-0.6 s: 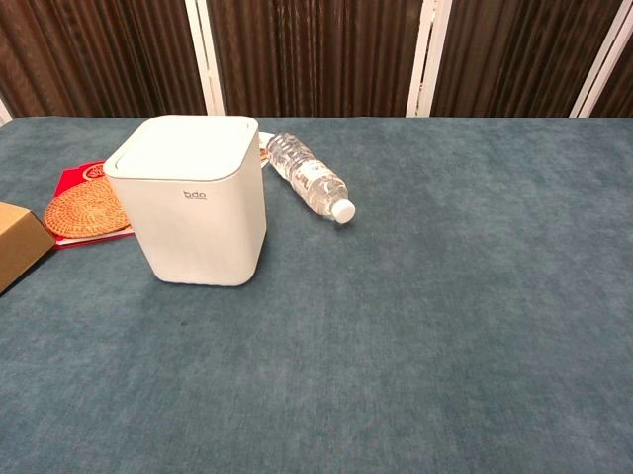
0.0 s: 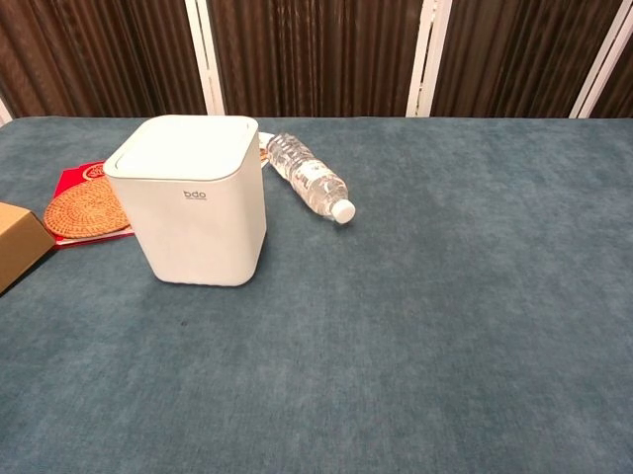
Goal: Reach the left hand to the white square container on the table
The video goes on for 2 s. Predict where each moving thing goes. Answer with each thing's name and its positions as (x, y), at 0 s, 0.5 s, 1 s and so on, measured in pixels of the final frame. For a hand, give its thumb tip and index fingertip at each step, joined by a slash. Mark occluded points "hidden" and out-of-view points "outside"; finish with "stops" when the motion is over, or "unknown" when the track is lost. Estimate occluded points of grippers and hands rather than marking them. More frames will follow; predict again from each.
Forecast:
white square container with hinged lid: (192, 197) (192, 197) (192, 197) (192, 197) (192, 175)
left robot hand: outside (80, 195)/(131, 136) (139, 206)/(184, 150) (149, 216)/(194, 156) (49, 197)/(118, 115)

